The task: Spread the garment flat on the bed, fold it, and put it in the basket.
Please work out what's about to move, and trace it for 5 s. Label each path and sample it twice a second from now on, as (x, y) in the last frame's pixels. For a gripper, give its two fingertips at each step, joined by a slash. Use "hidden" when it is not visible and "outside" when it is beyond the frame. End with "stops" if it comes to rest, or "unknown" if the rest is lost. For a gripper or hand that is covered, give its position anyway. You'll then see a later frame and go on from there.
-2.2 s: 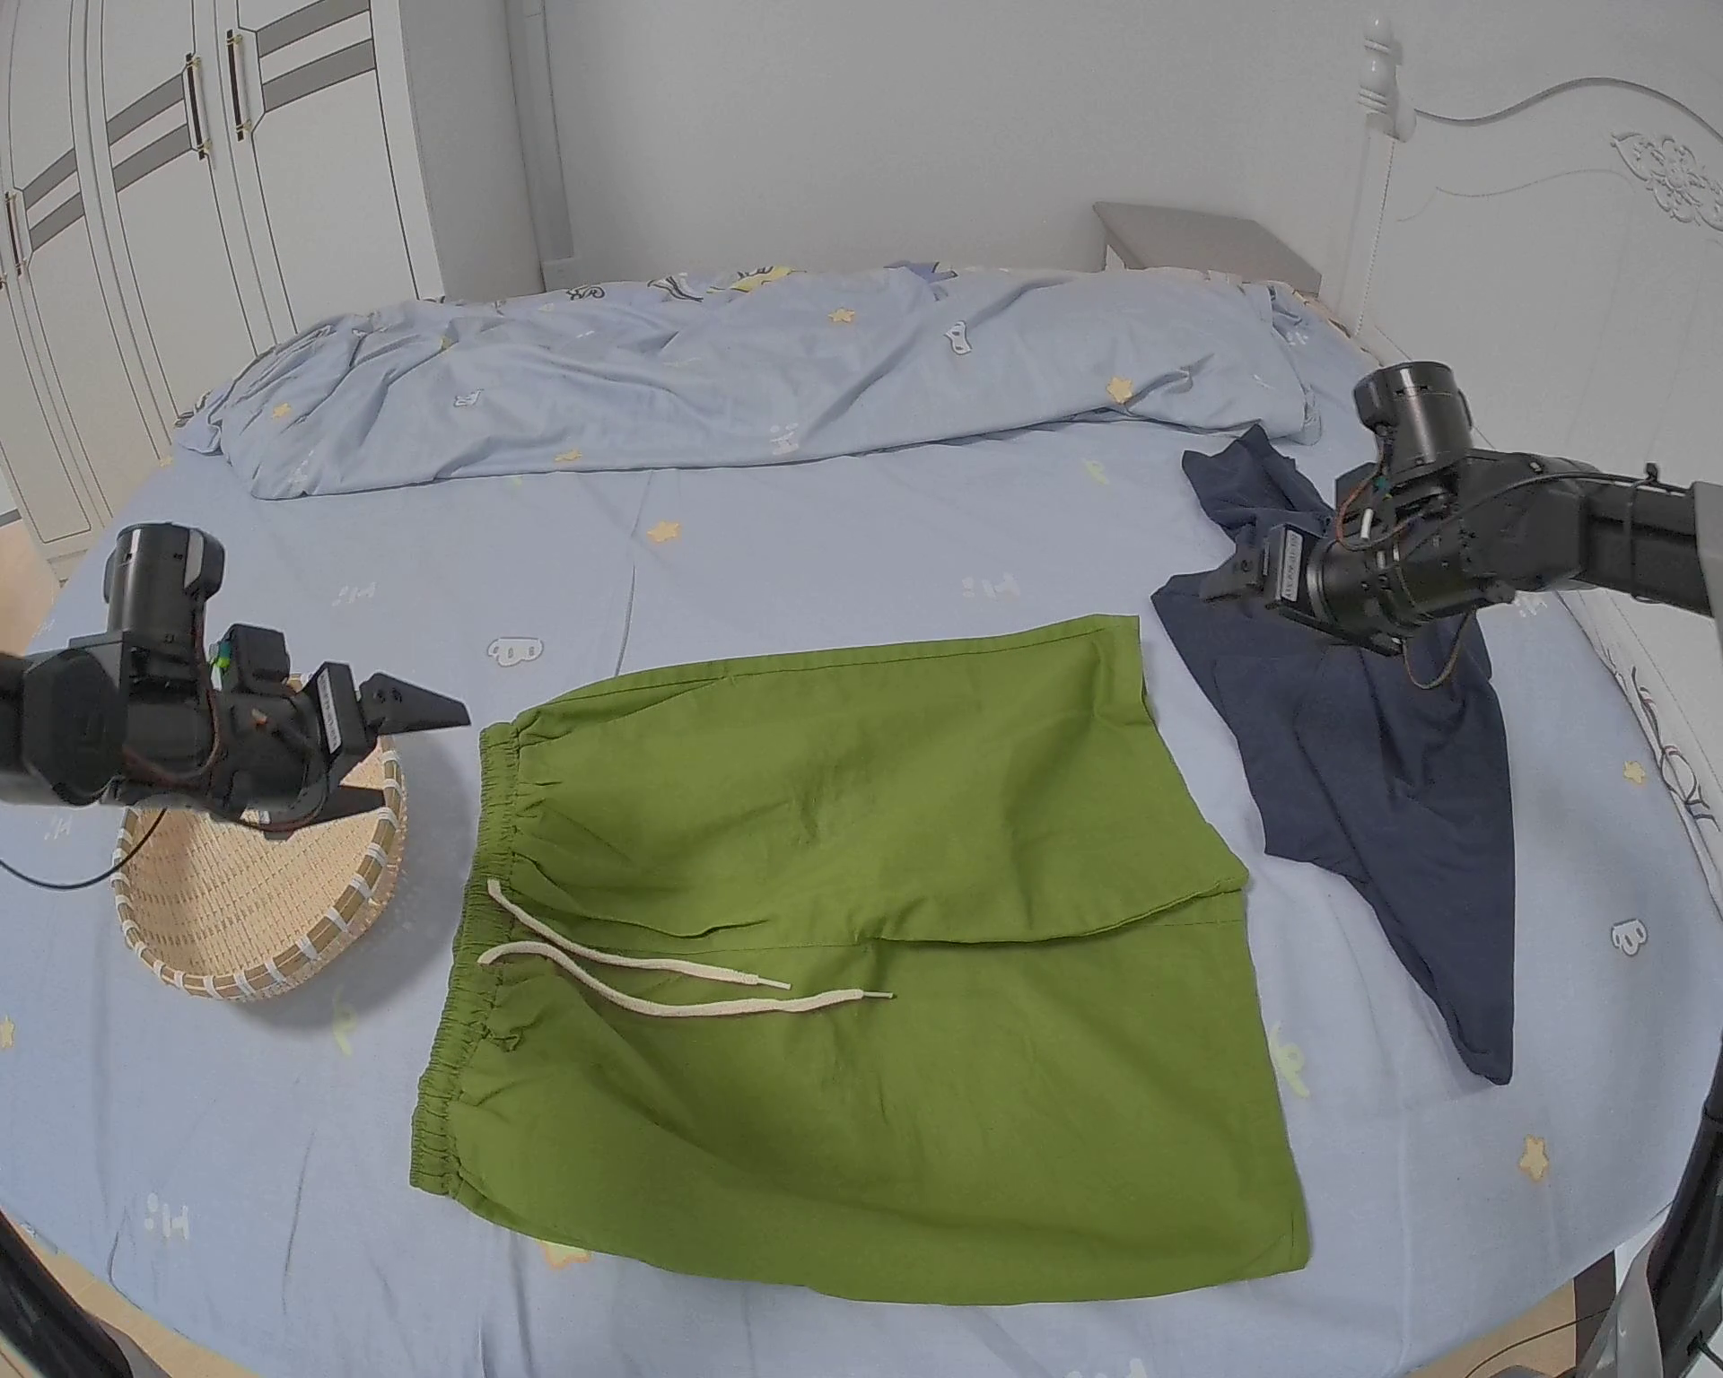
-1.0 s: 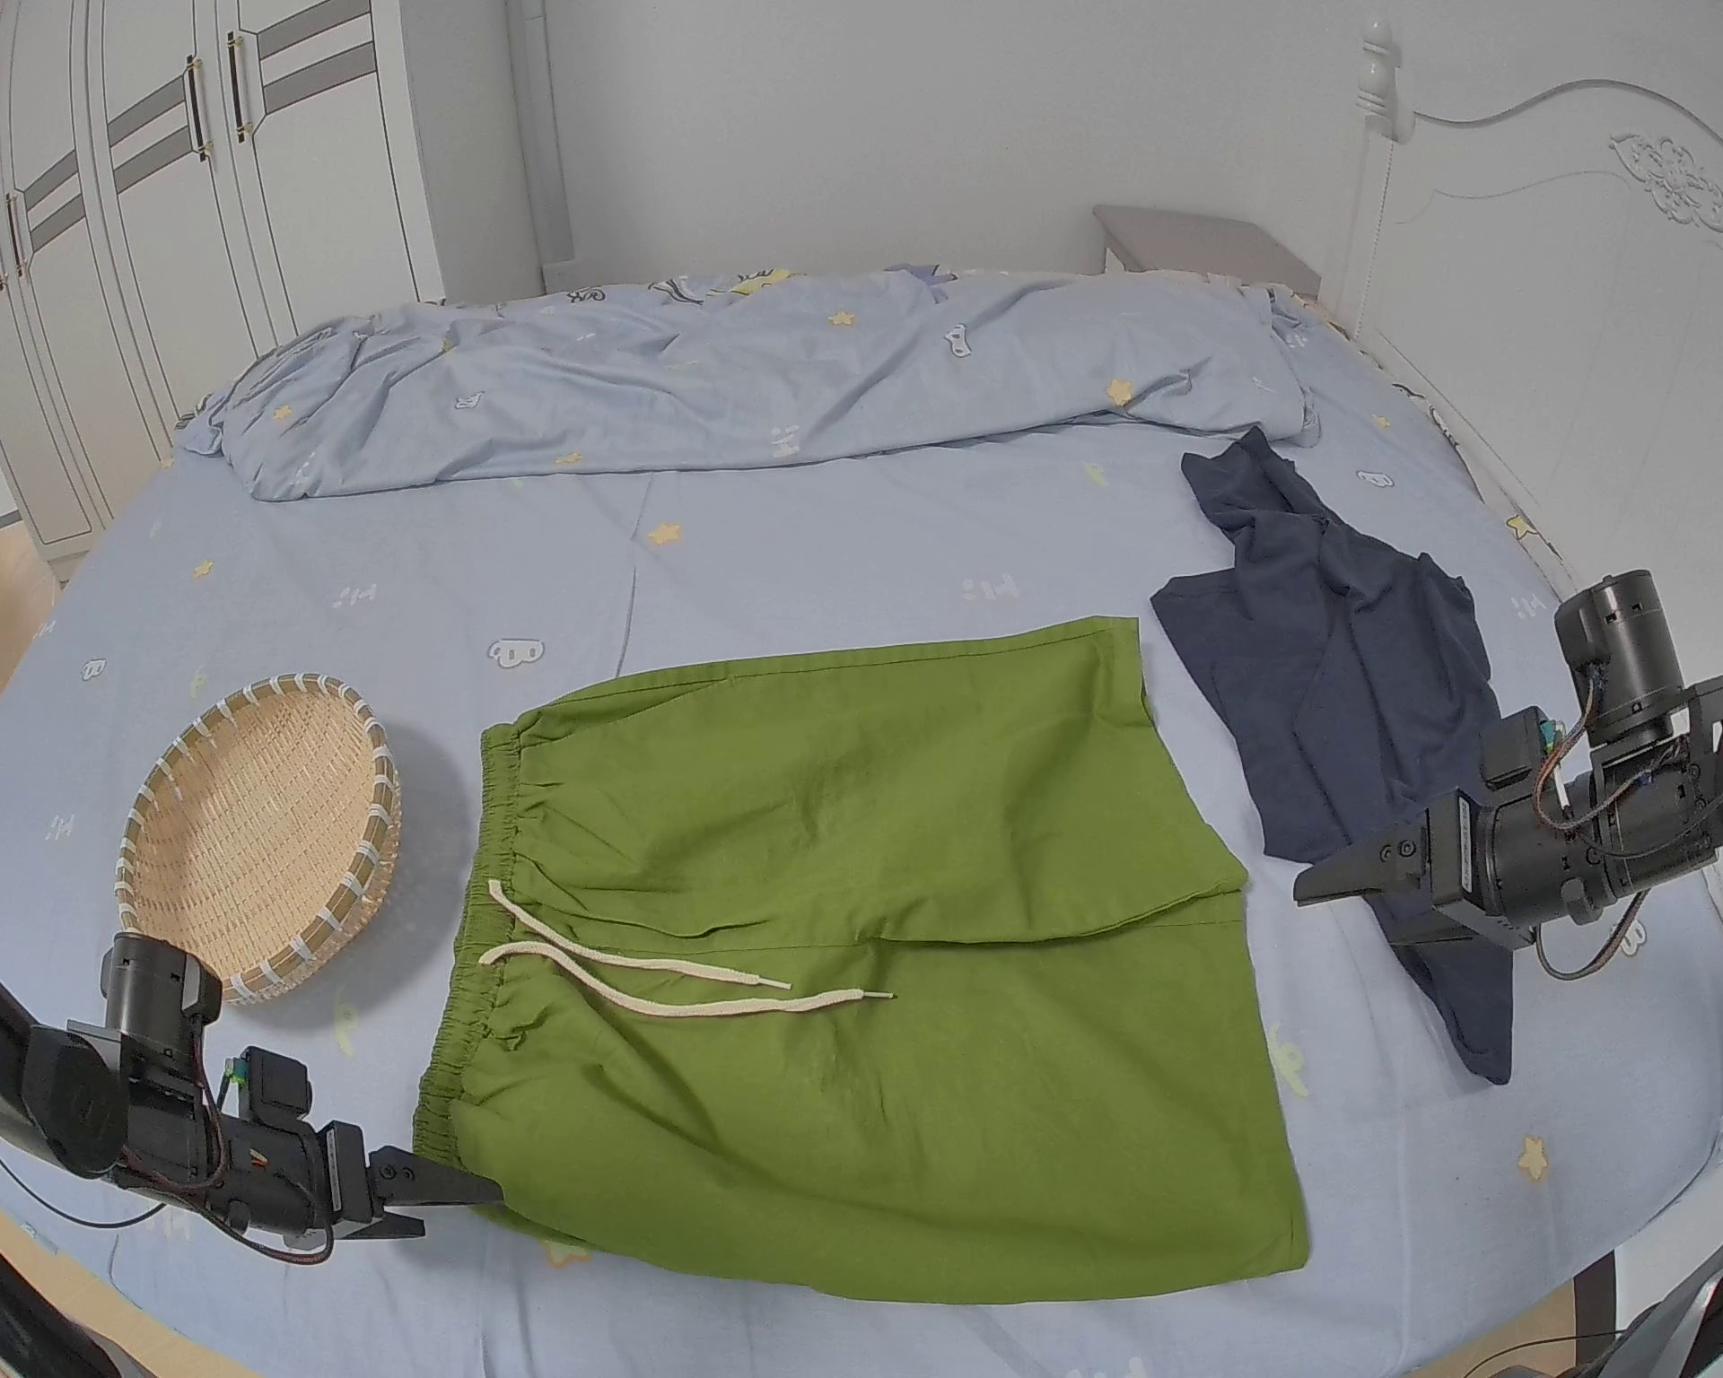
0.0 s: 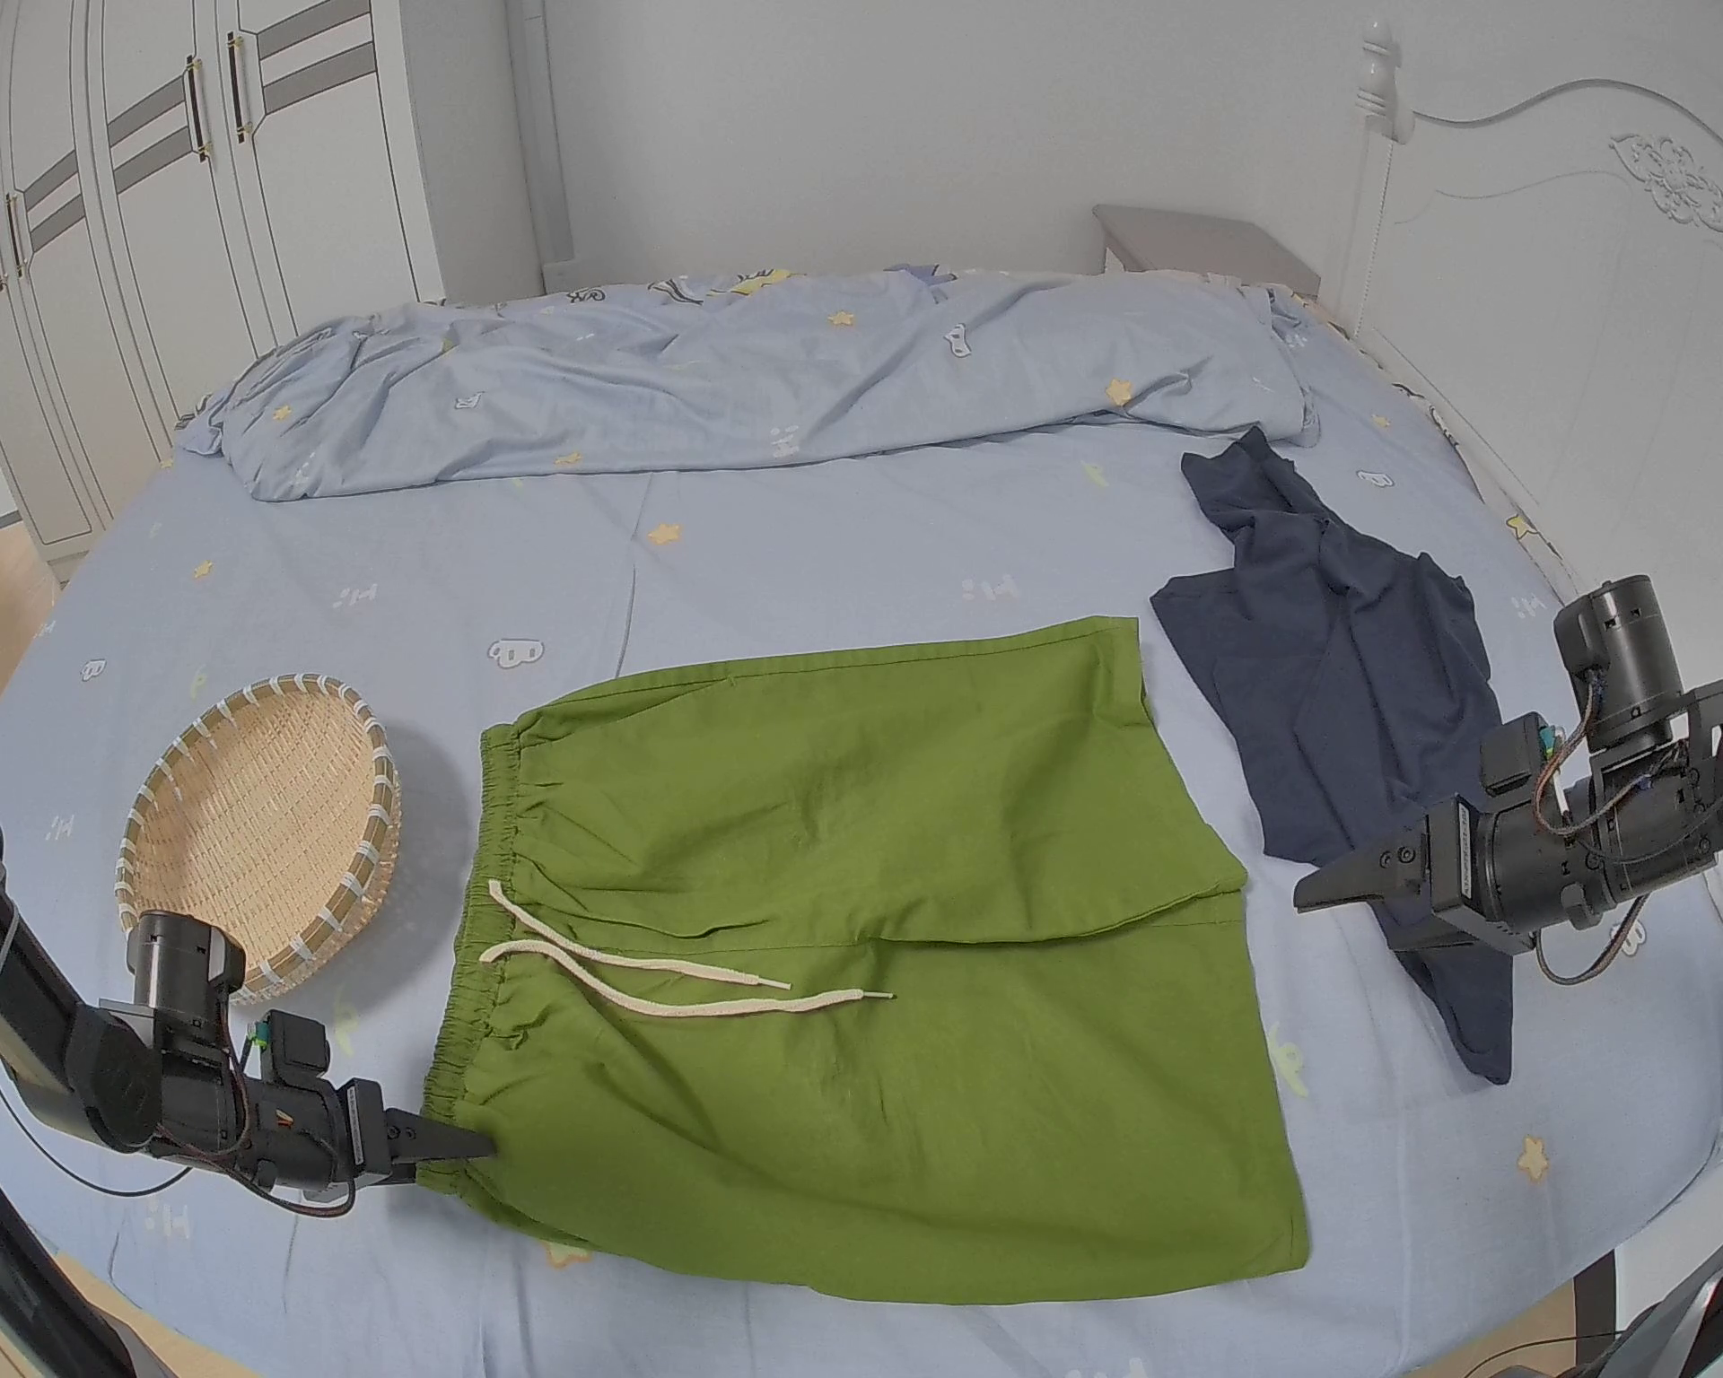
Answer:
green shorts: (861, 963) (853, 974) (845, 982) (845, 982) (845, 982) (845, 982) (844, 987) (840, 997) (837, 1008) (841, 967) (858, 847)
robot's left gripper: (443, 1163)/(492, 1144) (433, 1205)/(440, 1203) (399, 1201)/(406, 1200) (400, 1202)/(408, 1202) (404, 1206)/(412, 1205) (405, 1206)/(412, 1205) (395, 1199)/(403, 1199) (386, 1247)/(394, 1249) (384, 1250)/(392, 1251) (350, 1140)/(356, 1137) (301, 835)/(306, 826)
robot's right gripper: (1300, 899)/(1391, 938) (1300, 921)/(1392, 956) (1275, 1168)/(1355, 1155) (1236, 1261)/(1305, 1226) (1196, 1304)/(1266, 1263) (1192, 1306)/(1258, 1266) (1236, 1312)/(1242, 1308) (1240, 1369)/(1245, 1364) (1243, 1365)/(1249, 1359) (1303, 1119)/(1308, 1114) (1337, 732)/(1344, 732)

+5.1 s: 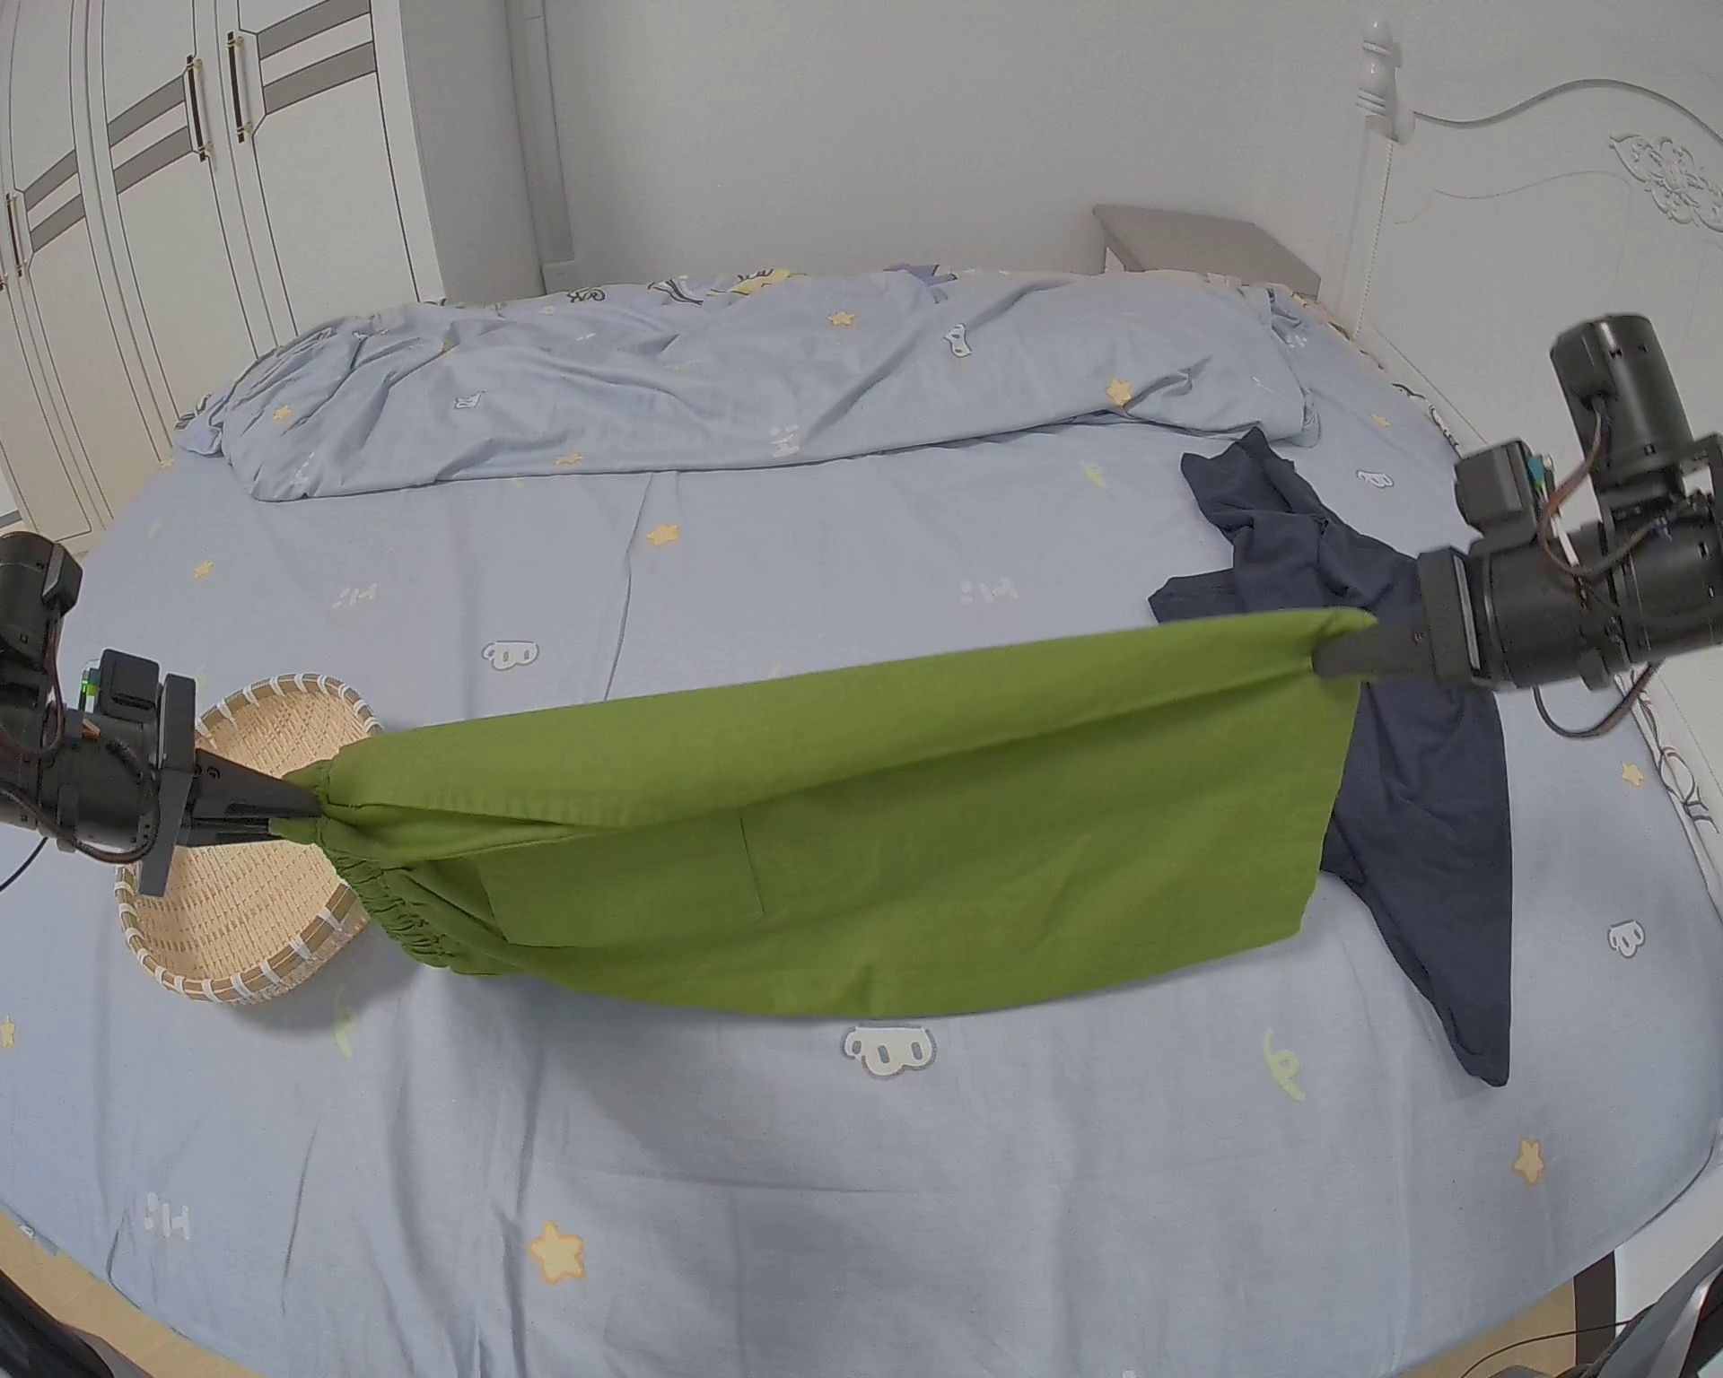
robot's left gripper: (308, 816)/(313, 806) (350, 760)/(357, 751) (381, 758)/(389, 750) (421, 767)/(429, 759) (424, 780)/(432, 773) (430, 792)/(438, 785) (442, 793)/(450, 786) (454, 786)/(461, 780) (437, 809)/(504, 752) (476, 778)/(558, 695) (499, 724)/(571, 636)
robot's right gripper: (1322, 662)/(1331, 663) (1237, 562)/(1247, 564) (1210, 596)/(1220, 598) (1180, 643)/(1189, 644) (1161, 636)/(1171, 637) (1145, 660)/(1154, 660) (1148, 669)/(1157, 669) (1150, 676)/(1159, 677) (1094, 678)/(1195, 685) (1099, 697)/(1206, 706) (1134, 673)/(1239, 692)

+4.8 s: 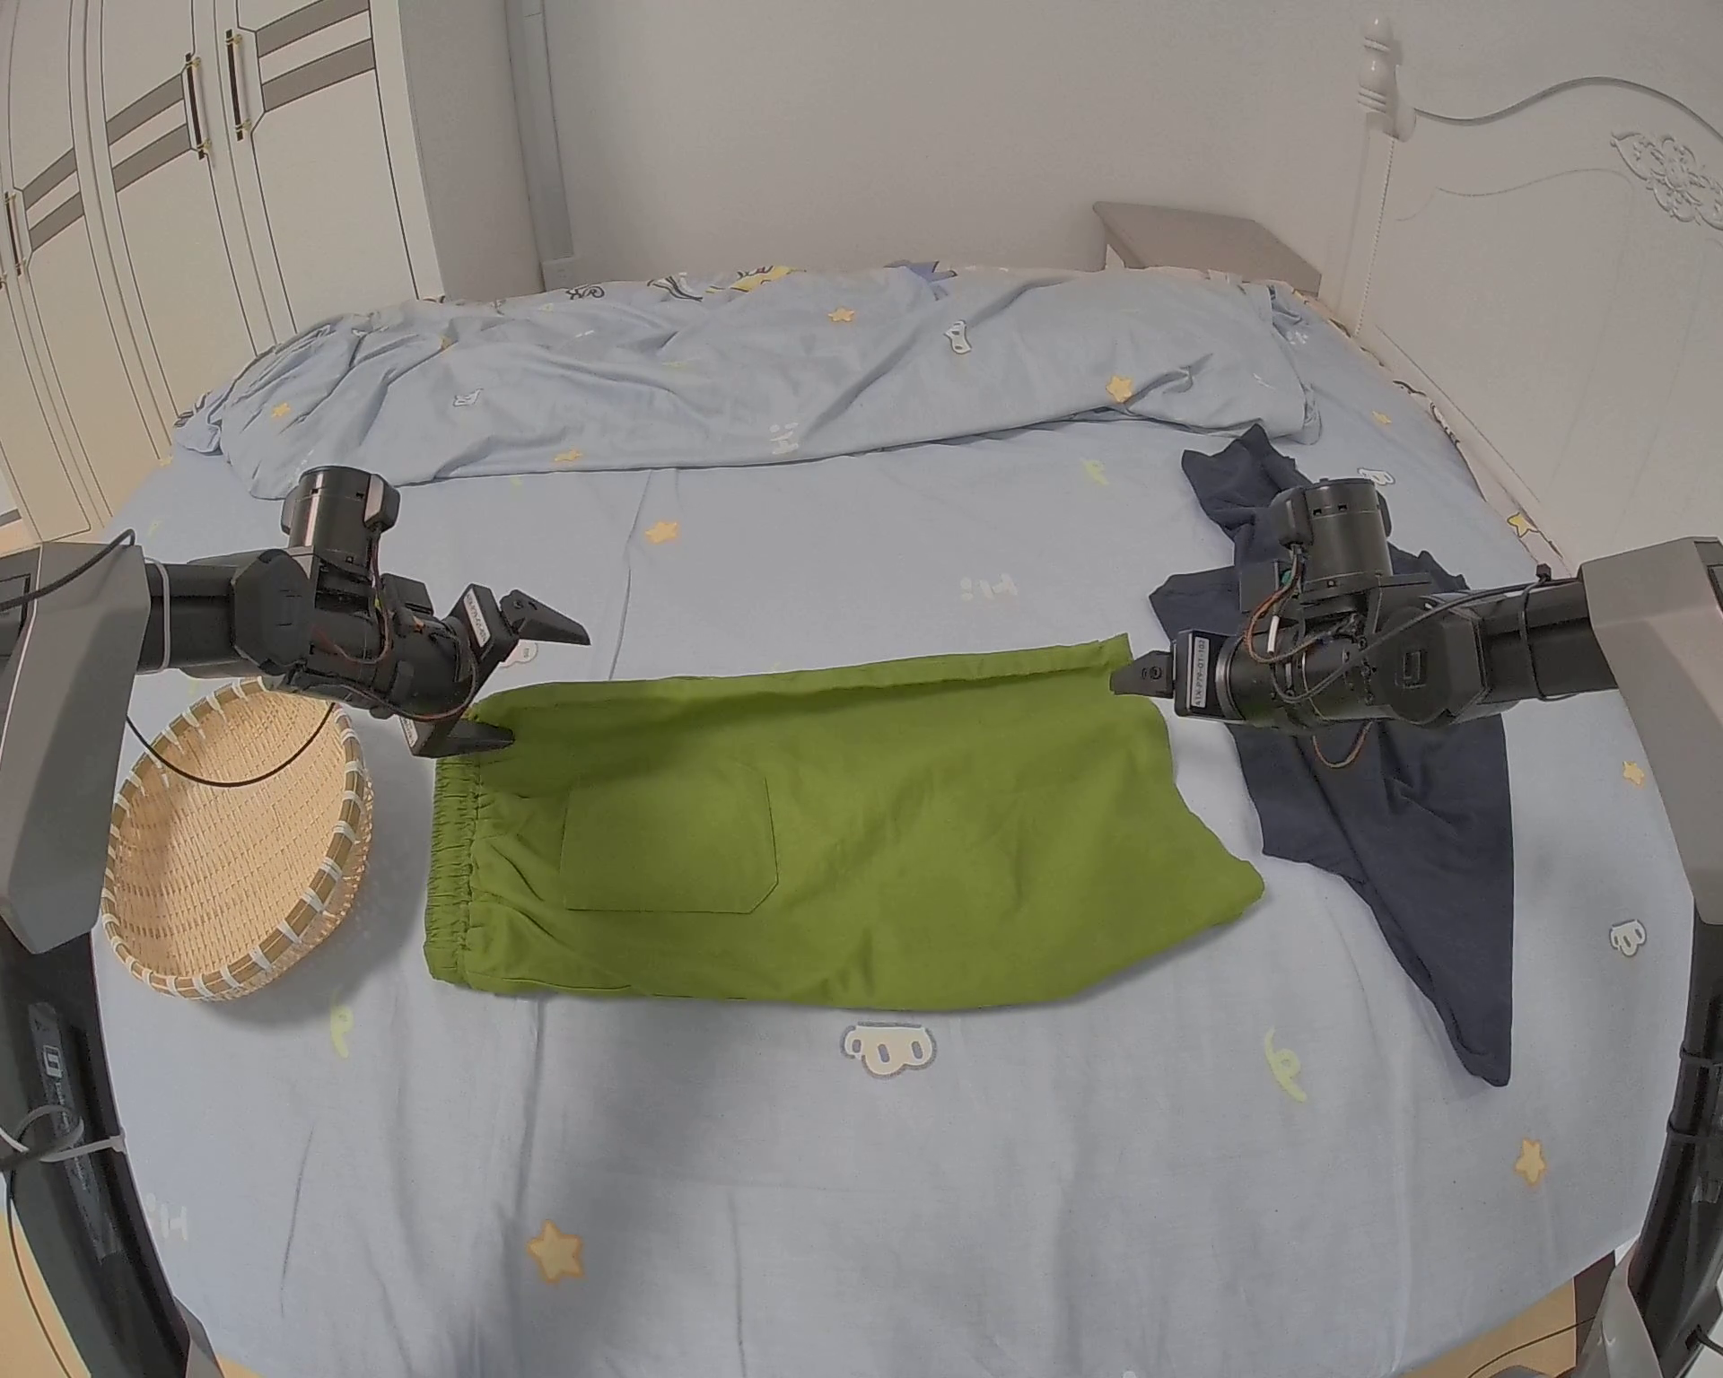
robot's left gripper: (510, 727)/(582, 638) (487, 722)/(559, 633) (465, 783)/(543, 689) (427, 853)/(500, 798) (461, 870)/(536, 822) (463, 887)/(536, 841) (497, 875)/(514, 864) (490, 829)/(500, 821) (482, 805)/(491, 797) stops
robot's right gripper: (1117, 683)/(1223, 697) (1158, 673)/(1261, 701) (1212, 669)/(1297, 709) (1215, 682)/(1296, 723) (1206, 696)/(1287, 736) (1200, 703)/(1282, 742) (1195, 707)/(1277, 745) (1196, 710)/(1278, 748) (1171, 759)/(1246, 803) (1128, 827)/(1206, 864) (1152, 856)/(1184, 871)

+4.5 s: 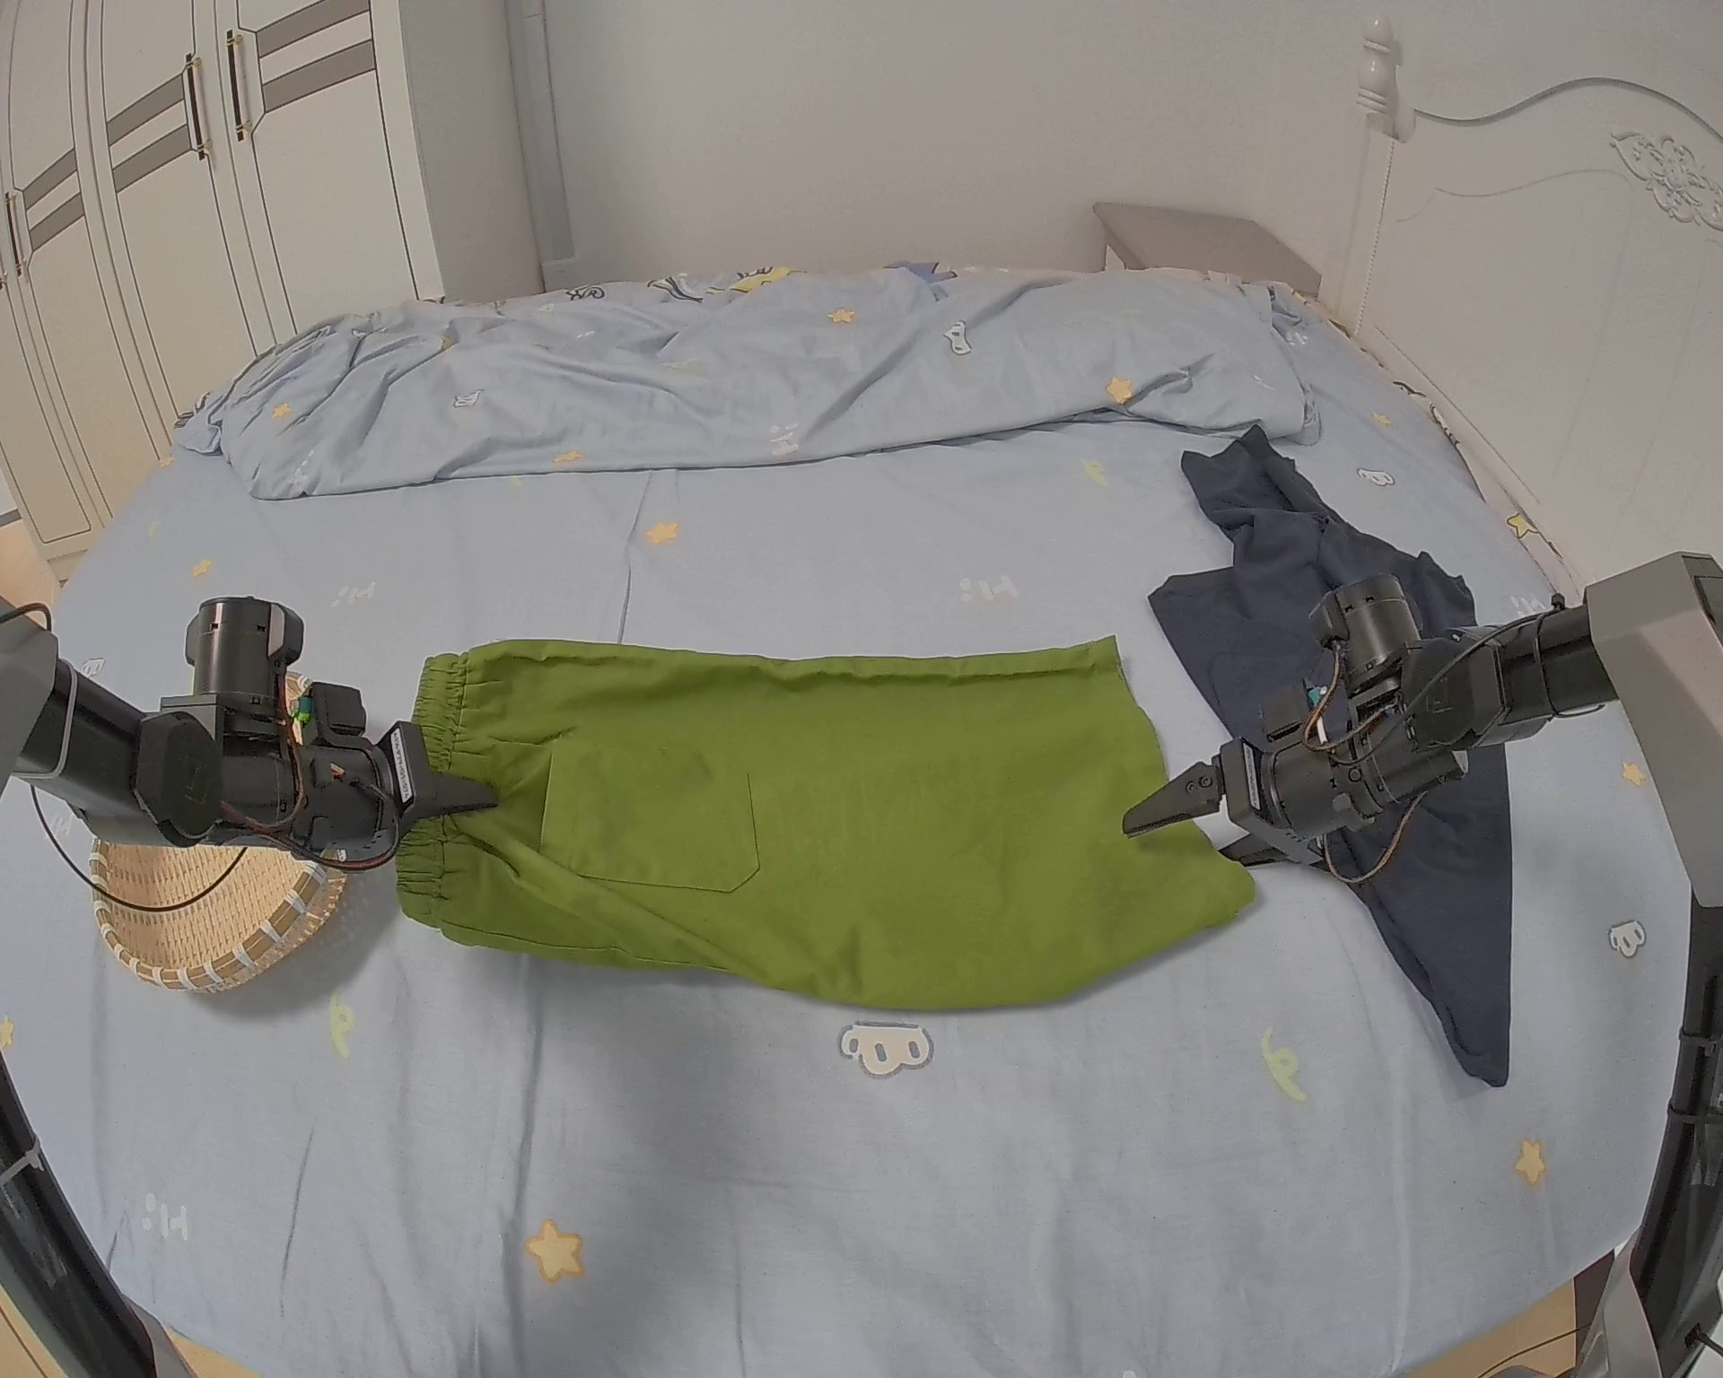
green shorts: (818, 816) (817, 818) (816, 821) (827, 893) (824, 1028) (816, 1066) (808, 1104) (781, 1089) (754, 1075) (744, 1067) (805, 1086)
robot's left gripper: (480, 803)/(490, 795) (480, 803)/(491, 795) (480, 809)/(490, 801) (457, 874)/(468, 868) (421, 1000)/(432, 997) (399, 1056)/(411, 1055) (401, 1053)/(412, 1051) (317, 977)/(328, 974) (311, 942)/(322, 939) (460, 930)/(479, 929) (747, 930)/(775, 930)
robot's right gripper: (1128, 827)/(1206, 864) (1152, 856)/(1184, 871) (1167, 866)/(1173, 869) (1211, 921)/(1218, 923) (1247, 1097)/(1254, 1097) (1232, 1191)/(1240, 1189) (1189, 1199)/(1278, 1177) (1213, 1045)/(1323, 1014) (1236, 1024)/(1345, 997) stops

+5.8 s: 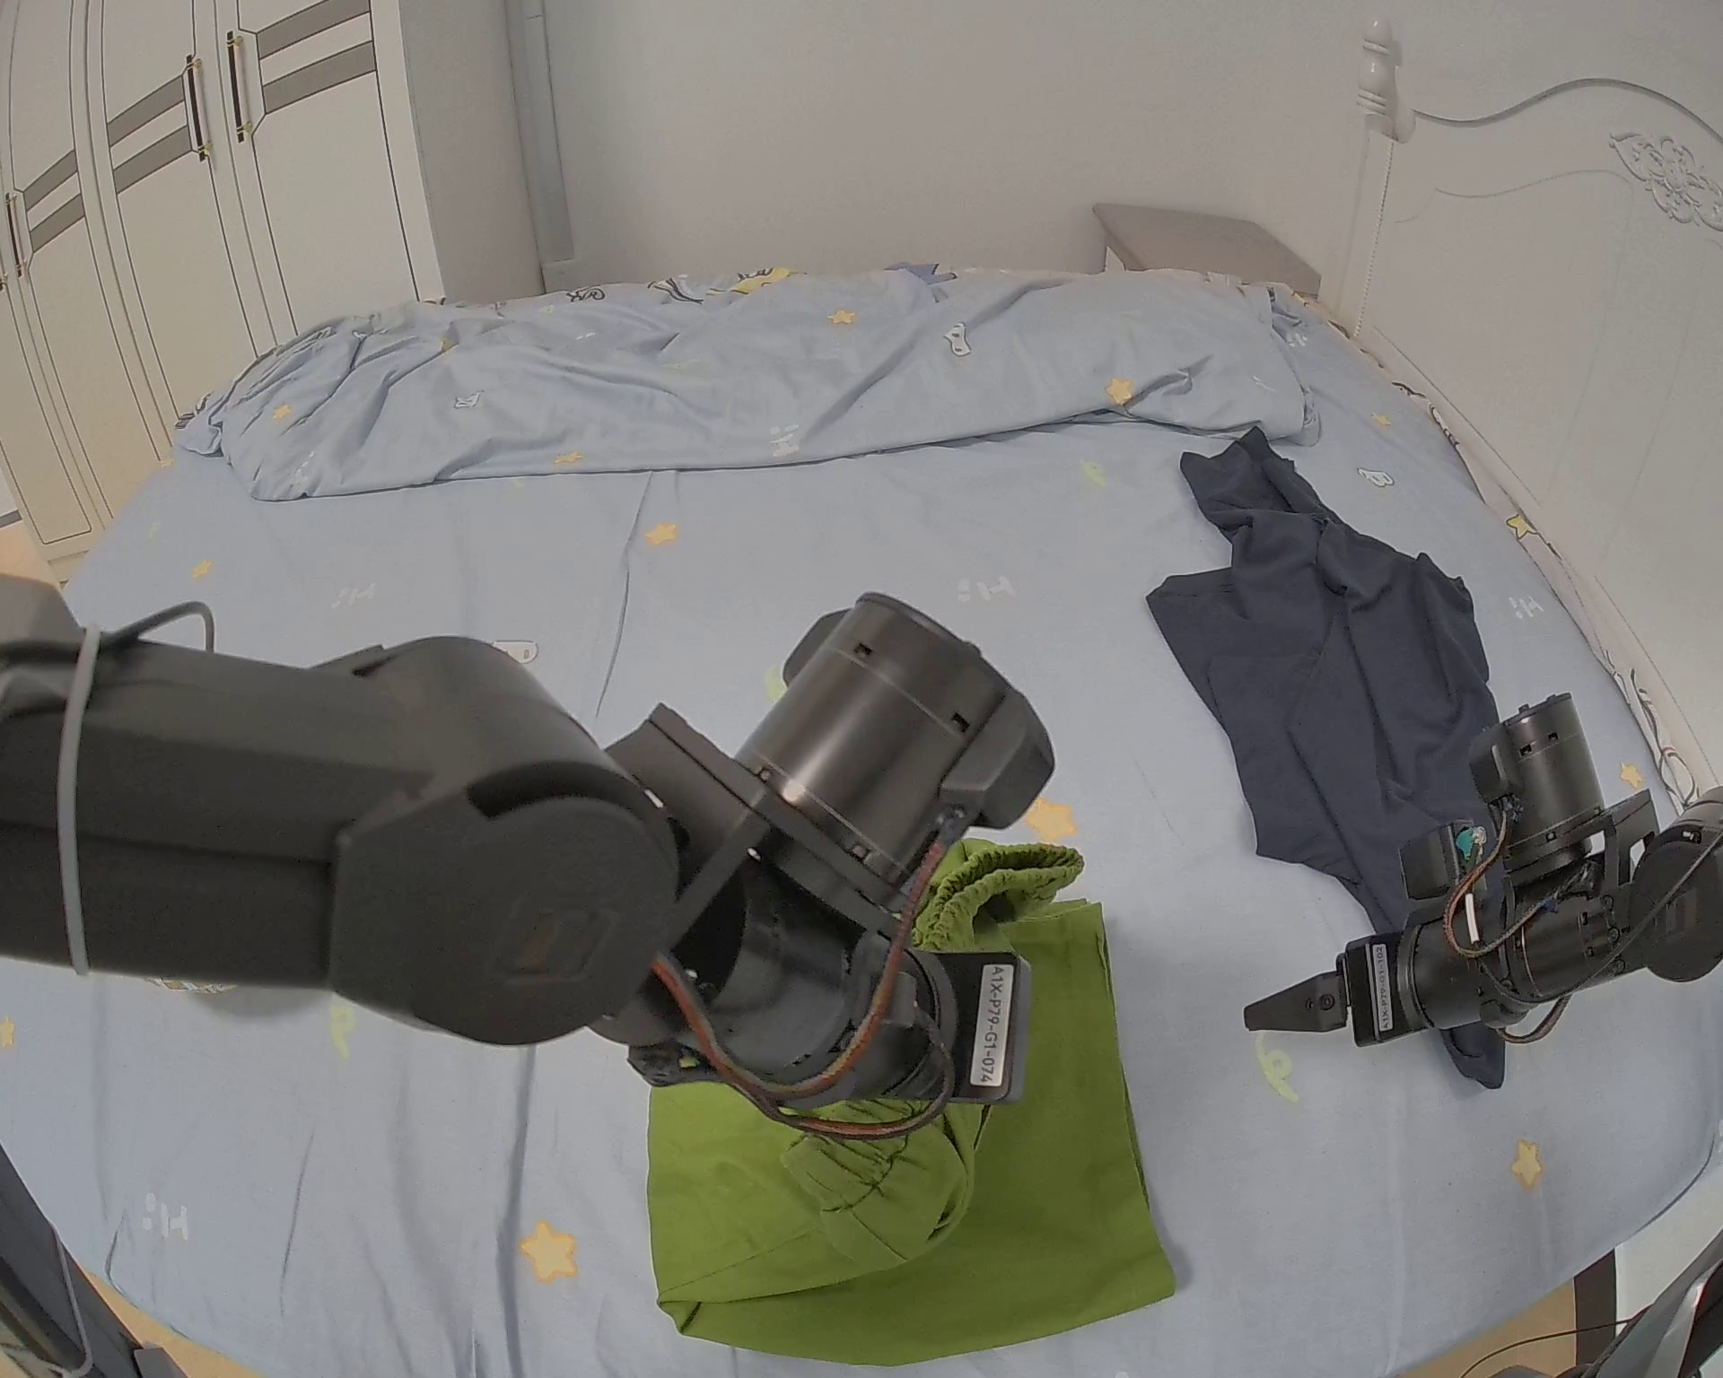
green shorts: (902, 1117) (909, 1120) (910, 1120) (910, 1120) (910, 1120) (916, 1123) (875, 1093) (686, 1025) (565, 949) (477, 897) (516, 933)
round wicker basket: hidden (226, 829) (226, 829) (226, 829) (226, 829) (226, 829) (226, 829) (226, 829) (240, 835) (268, 842) (337, 851)
robot's left gripper: (942, 1044)/(970, 1045) (900, 1070)/(1101, 1060) (777, 1003)/(944, 933) (603, 1024)/(698, 1007) (691, 1082)/(796, 1066) (760, 1104)/(861, 1079) (799, 1082)/(810, 1078) (600, 969)/(610, 963) (430, 798)/(439, 791) (436, 796)/(445, 789) (482, 845)/(492, 839)
robot's right gripper: (1251, 1016)/(1358, 994) (1251, 1020)/(1359, 997) (1261, 1004)/(1367, 984) (1280, 973)/(1385, 958) (1284, 968)/(1388, 954) (1279, 978)/(1384, 964) stops

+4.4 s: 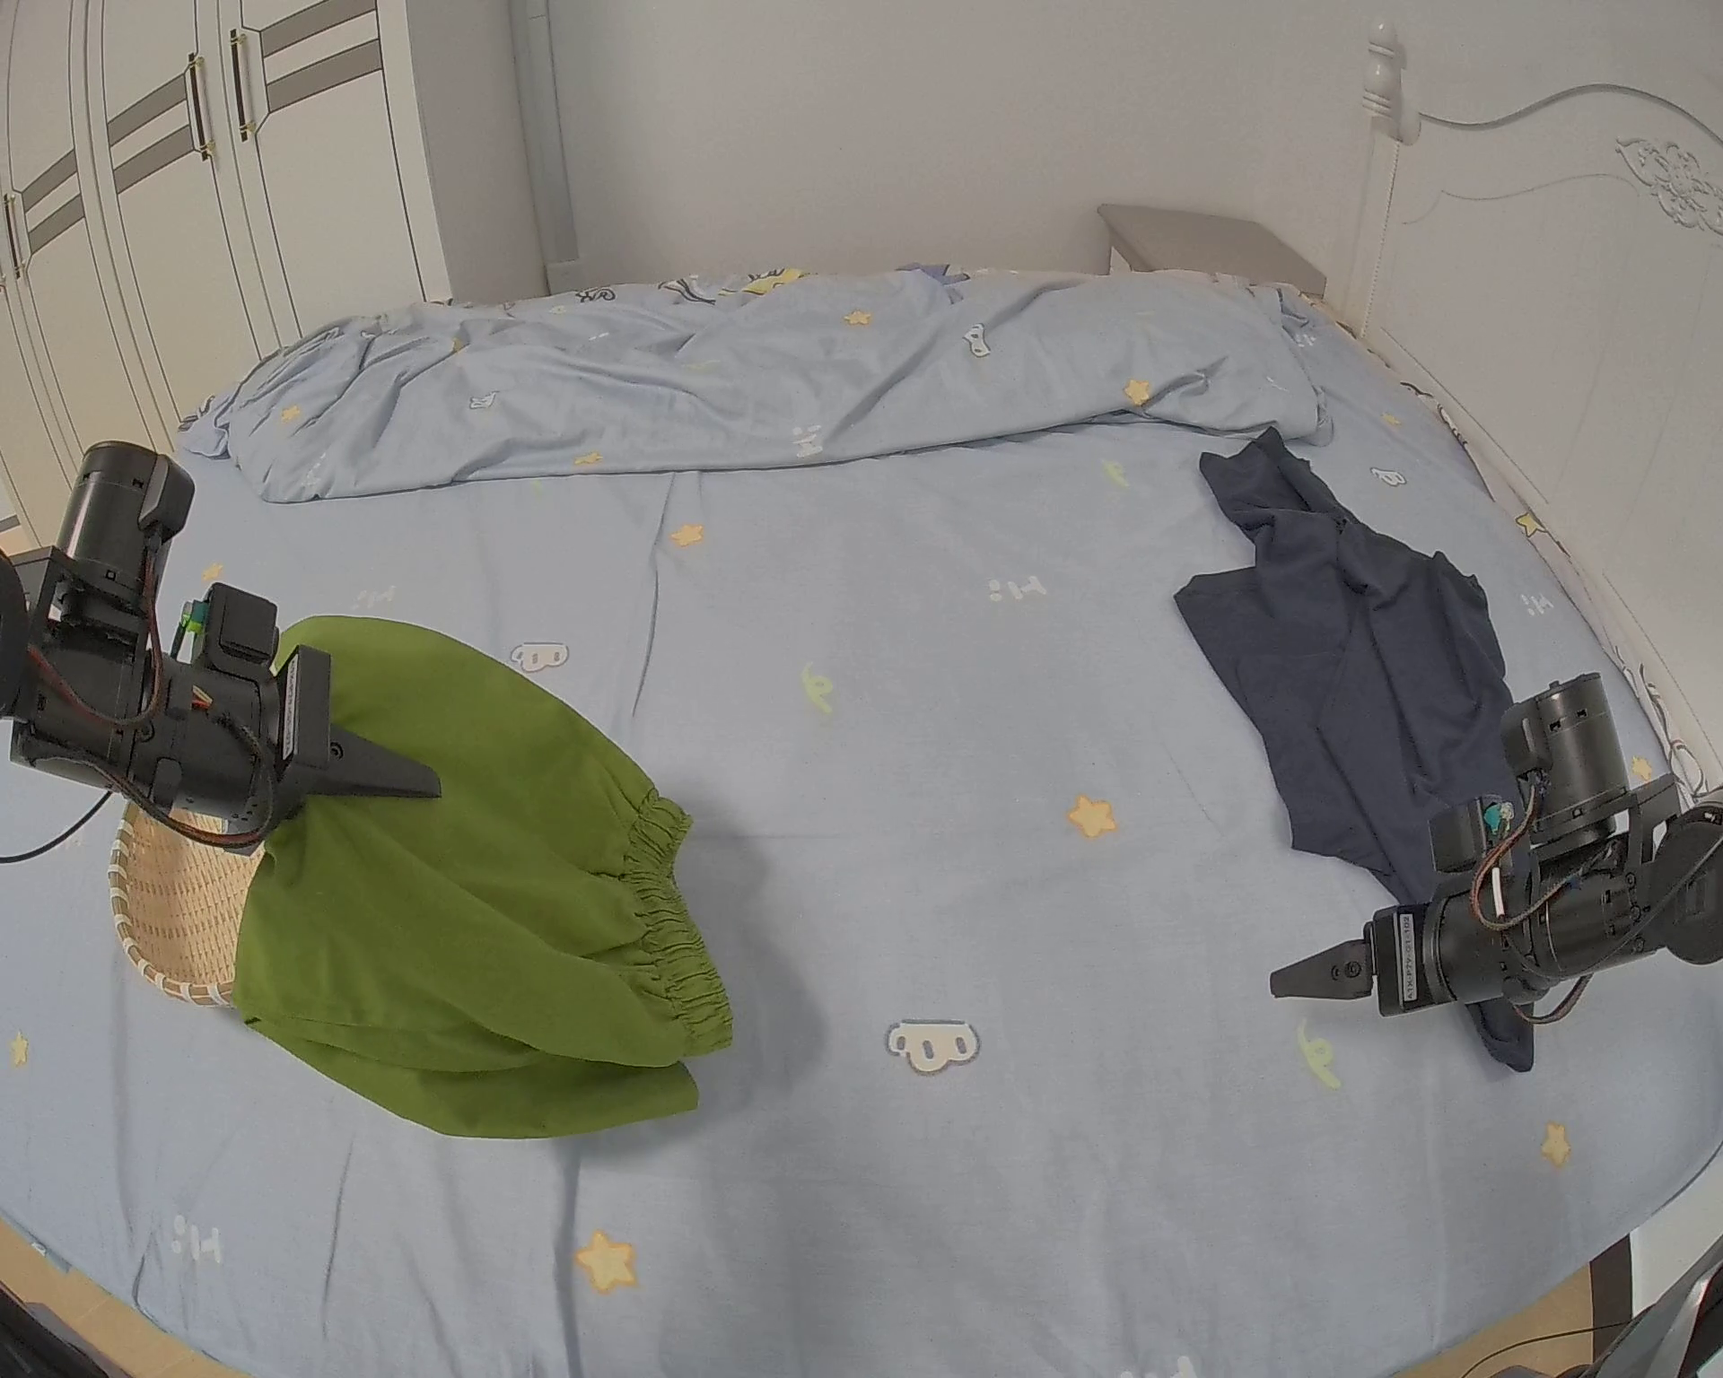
green shorts: (468, 888) (512, 934) (533, 928) (504, 889) (475, 850) (452, 823) (448, 848) stops
round wicker basket: (250, 840) (337, 851) hidden hidden hidden (434, 857) stops
robot's left gripper: (428, 789)/(437, 782) (476, 839)/(486, 833) (511, 858)/(522, 856) (445, 690)/(454, 692) (400, 619)/(409, 618) (373, 752)/(381, 750) (385, 840)/(395, 839) (311, 784)/(406, 760) (217, 742)/(317, 739) (111, 875)/(215, 916) (116, 1152)/(237, 1259)
robot's right gripper: (1276, 984)/(1381, 968) (1276, 985)/(1381, 969) (1274, 988)/(1379, 972) (1266, 996)/(1371, 982) (1263, 1002)/(1368, 986) (1247, 1021)/(1353, 1000) (1245, 1020)/(1353, 997) (1247, 1016)/(1354, 994) (1289, 971)/(1395, 944) (1511, 948)/(1597, 869) (1624, 1151)/(1703, 1031)

